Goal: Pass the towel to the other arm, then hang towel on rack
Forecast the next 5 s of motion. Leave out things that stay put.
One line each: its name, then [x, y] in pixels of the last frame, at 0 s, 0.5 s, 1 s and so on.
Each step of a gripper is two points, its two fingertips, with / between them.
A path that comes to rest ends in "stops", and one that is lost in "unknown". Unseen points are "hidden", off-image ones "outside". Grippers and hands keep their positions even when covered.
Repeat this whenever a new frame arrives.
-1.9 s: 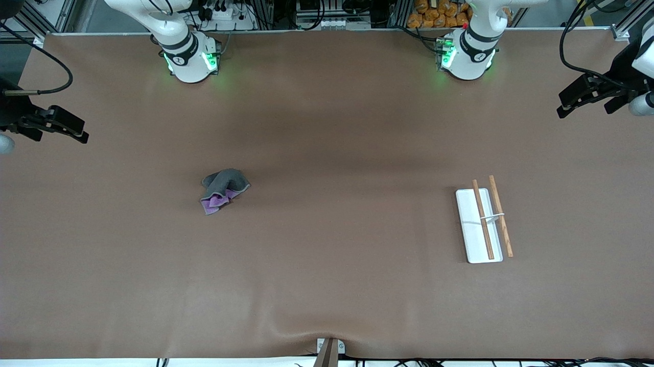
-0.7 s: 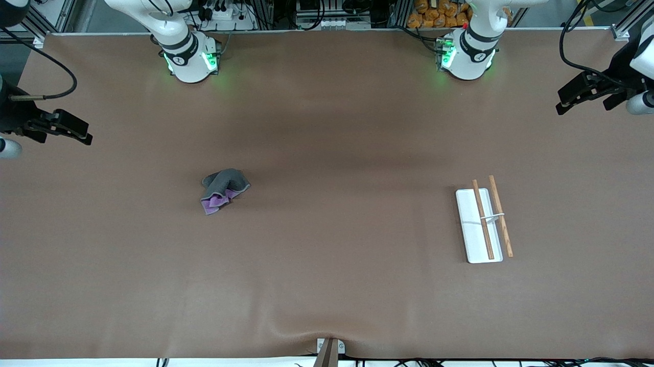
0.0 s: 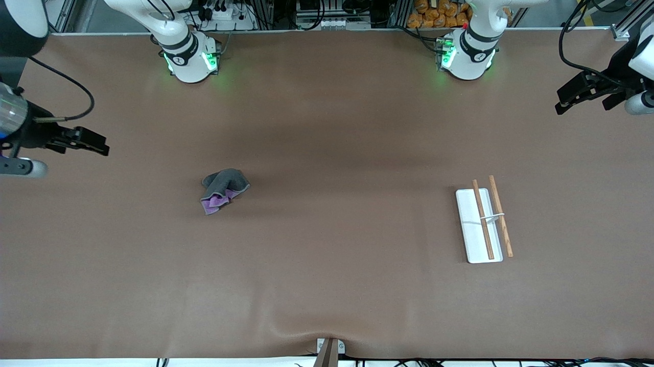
grey and purple towel: [224, 190] [224, 190] [224, 190] [224, 190] [224, 190] [224, 190] [224, 190] [224, 190] [228, 190] [238, 196] [269, 199]
robot's right gripper: [68, 150]/[107, 152] [105, 165]/[142, 168] [145, 186]/[180, 192] [177, 202]/[208, 205] [203, 198]/[230, 202] [202, 193]/[224, 197] [209, 192]/[221, 195] [212, 192]/[219, 194] [221, 191]/[221, 192] [227, 188]/[228, 188] [253, 185]/[254, 186]

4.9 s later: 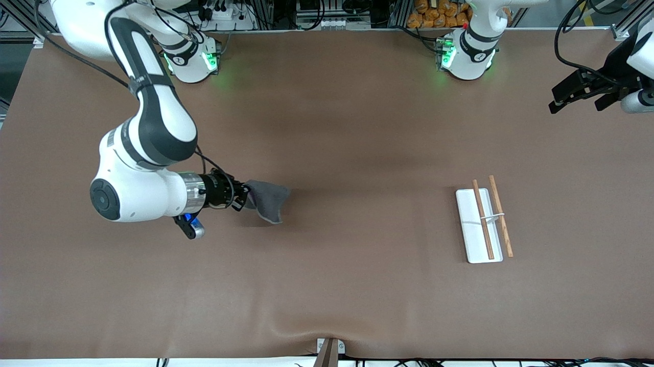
grey and purple towel: [265, 201] [296, 185] [339, 182] [356, 183] [372, 184] [379, 182] [382, 180] [384, 178] stops
robot's left gripper: [552, 110]/[595, 107] [539, 112]/[577, 112] [526, 123]/[560, 120] [521, 130]/[550, 124] [510, 146]/[533, 134] [489, 161]/[504, 141] [446, 191]/[456, 164] [422, 205]/[433, 177] [407, 198]/[420, 171] [405, 199]/[417, 175] [400, 193]/[406, 180]
robot's right gripper: [250, 186]/[250, 187] [283, 167]/[283, 168] [328, 161]/[328, 162] [358, 166]/[358, 167] [373, 161]/[373, 162] [376, 160]/[376, 161] [386, 150]/[386, 151] stops

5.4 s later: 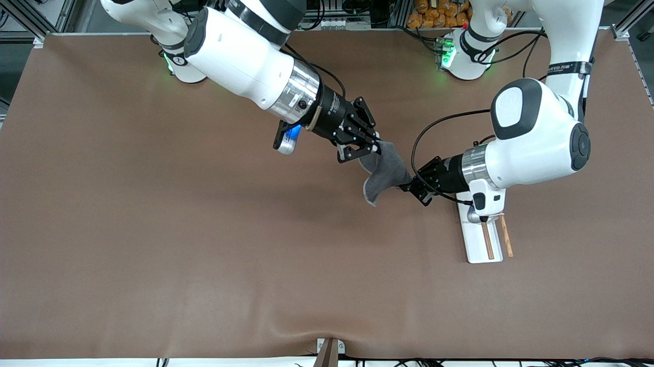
grey and purple towel: [385, 173] [410, 178] [435, 183] [453, 191] [459, 204] [455, 217] [462, 220] [477, 211] [484, 210] stops
robot's left gripper: [402, 187]/[402, 187] [428, 181]/[429, 180] [457, 173]/[458, 172] [487, 181]/[488, 181] [481, 201]/[483, 201] [464, 219]/[465, 220] [477, 222]/[478, 222] [500, 210]/[501, 210] [520, 206]/[521, 206] [527, 205]/[528, 205] [530, 204]/[531, 204]
robot's right gripper: [386, 150]/[386, 151] [384, 147]/[383, 158] [362, 139]/[358, 178] [303, 142]/[311, 179] [220, 157]/[239, 186] [148, 169]/[181, 182] [79, 170]/[115, 174] [68, 141]/[107, 144] [64, 140]/[103, 142] [69, 141]/[110, 142] [76, 140]/[120, 141]

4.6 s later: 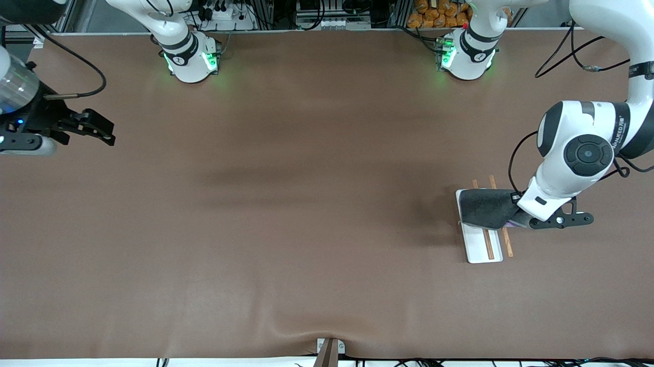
robot's left gripper: [530, 204]/[531, 204] [527, 204]/[528, 204] [523, 203]/[526, 203] [523, 204]/[527, 203] [524, 207]/[527, 206] [520, 209]/[537, 206] [529, 212]/[562, 208] [540, 197]/[579, 193] [538, 170]/[581, 168] [548, 144]/[594, 142] [552, 139]/[598, 137]
robot's right gripper: [70, 141]/[113, 142] [74, 140]/[117, 142] [53, 141]/[97, 145] stops

